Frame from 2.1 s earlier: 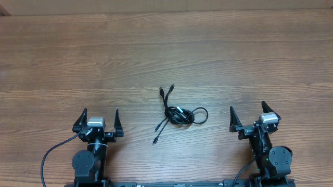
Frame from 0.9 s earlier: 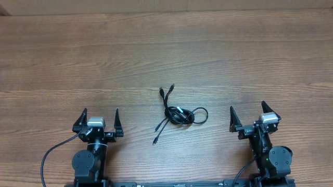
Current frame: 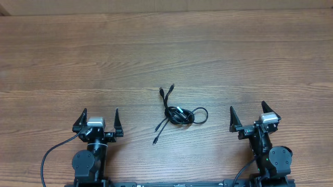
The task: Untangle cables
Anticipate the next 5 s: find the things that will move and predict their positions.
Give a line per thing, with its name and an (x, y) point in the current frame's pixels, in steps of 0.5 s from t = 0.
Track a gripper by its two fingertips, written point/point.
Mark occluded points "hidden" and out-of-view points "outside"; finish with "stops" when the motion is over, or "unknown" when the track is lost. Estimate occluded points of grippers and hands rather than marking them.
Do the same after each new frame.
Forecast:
tangled black cable bundle: (178, 114) (178, 114) (178, 114) (178, 114) (178, 114) (178, 114) (178, 114) (178, 114) (180, 116) (188, 112) (200, 103)
robot's left gripper: (87, 109)/(116, 110) (88, 110)/(116, 110) (82, 112)/(113, 112) (84, 99)/(114, 99) (112, 94)/(140, 98) (150, 94)/(175, 100) (161, 113)/(187, 109) (164, 121)/(185, 106) (169, 120)/(186, 108) (178, 115)/(179, 115) (190, 103)/(190, 103)

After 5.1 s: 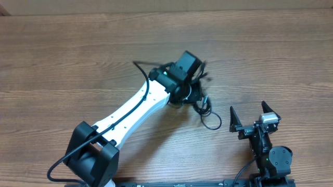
tangled black cable bundle: (202, 102) (213, 100) (224, 99) (222, 83) (225, 82) (231, 87) (237, 97) (243, 107) (243, 102) (240, 99) (233, 90)
robot's left gripper: (196, 98)/(197, 98) (212, 100)/(212, 100) (215, 94)/(216, 95) (212, 79)/(213, 80) (211, 77)/(212, 78) (219, 86)/(220, 87) (221, 96)/(221, 96) (233, 106)/(233, 106) (232, 101)/(232, 102) (232, 98)/(232, 98) (222, 88)/(223, 88)
robot's right gripper: (233, 107)/(262, 102) (233, 107)/(262, 102) (234, 106)/(262, 102) (238, 105)/(257, 106) (248, 118)/(267, 124) (232, 111)/(249, 122) (238, 109)/(248, 117) (241, 111)/(249, 115) (243, 113)/(248, 115) (246, 114)/(246, 114) (239, 116)/(239, 116)

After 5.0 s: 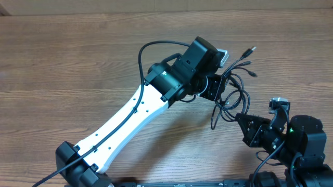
tangled black cable bundle: (233, 90) (223, 94) (220, 88) (227, 90) (239, 93) (232, 87) (226, 82) (221, 78) (228, 81) (234, 84) (229, 86)
robot's left gripper: (222, 88)/(223, 88) (208, 89)/(209, 88) (200, 82)/(201, 82) (219, 88)/(219, 89) (230, 91)/(231, 92) (222, 82)/(223, 83) (203, 76)/(204, 76) (200, 72)/(201, 72) (222, 80)/(222, 80) (226, 85)/(227, 85) (216, 77)/(217, 77)
robot's right gripper: (239, 116)/(239, 116) (236, 118)/(237, 118) (227, 120)/(245, 123) (232, 117)/(252, 121) (246, 119)/(247, 119) (245, 123)/(245, 123) (242, 125)/(242, 125) (231, 121)/(253, 130) (238, 115)/(253, 121) (246, 114)/(248, 115) (246, 125)/(246, 125)

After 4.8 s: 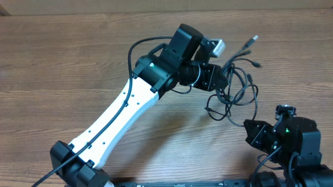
tangled black cable bundle: (235, 84) (222, 89) (210, 76) (220, 79) (234, 81) (229, 75) (209, 67) (202, 76) (202, 86) (228, 106) (233, 110)
robot's left gripper: (225, 81)/(226, 82) (206, 78)/(207, 78) (197, 70)/(198, 70) (204, 69)/(205, 69) (224, 76)/(224, 76) (227, 78)/(227, 78) (195, 54)/(195, 55) (188, 63)/(189, 64) (193, 74)/(194, 74) (224, 92)/(224, 93) (229, 99)/(229, 100)
robot's right gripper: (247, 123)/(247, 123) (245, 126)/(245, 126) (243, 128)/(243, 128) (233, 116)/(253, 126) (240, 111)/(263, 123) (245, 115)/(268, 133) (246, 115)/(267, 136) (244, 113)/(265, 131) (245, 104)/(267, 117) (229, 112)/(251, 113) (236, 110)/(244, 109)

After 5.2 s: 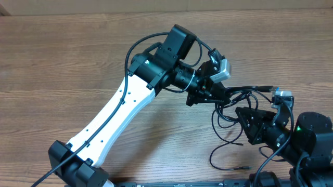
tangled black cable bundle: (235, 111) (237, 112) (238, 109) (236, 105) (236, 102) (236, 98) (237, 94) (237, 92) (238, 89) (242, 80) (243, 81)
robot's left gripper: (230, 100)/(230, 100) (223, 83)/(228, 107) (206, 83)/(219, 102) (216, 91)/(217, 92) (222, 92)/(225, 100) (221, 88)/(221, 96) (221, 91)/(221, 93) (221, 91)/(221, 92) (222, 89)/(222, 89) (227, 80)/(227, 80) (227, 82)/(227, 82)
robot's right gripper: (238, 109)/(242, 109) (243, 110)/(243, 110) (247, 105)/(247, 105) (242, 102)/(242, 102) (244, 94)/(244, 94) (245, 91)/(245, 91) (249, 85)/(249, 85) (249, 85)/(249, 85) (243, 87)/(264, 91) (243, 95)/(249, 96) (255, 97)/(255, 97)

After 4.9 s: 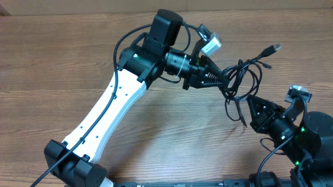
tangled black cable bundle: (243, 81) (241, 81) (240, 80) (240, 77) (249, 85) (251, 92) (250, 96) (248, 93) (247, 89) (246, 86) (247, 86)
robot's left gripper: (227, 81)/(227, 82) (227, 81)/(227, 81) (227, 74)/(227, 74) (226, 68)/(227, 68) (236, 80)/(236, 80) (241, 83)/(241, 83) (238, 80)/(238, 80) (233, 77)/(233, 77) (231, 75)/(233, 78) (227, 75)/(230, 79) (221, 70)/(229, 77)
robot's right gripper: (251, 97)/(251, 97) (257, 96)/(261, 98) (237, 97)/(256, 103) (234, 97)/(250, 100) (247, 87)/(262, 94) (255, 94)/(256, 94) (259, 99)/(259, 99) (255, 94)/(255, 94) (253, 87)/(253, 87) (251, 84)/(251, 84) (252, 84)/(252, 84)

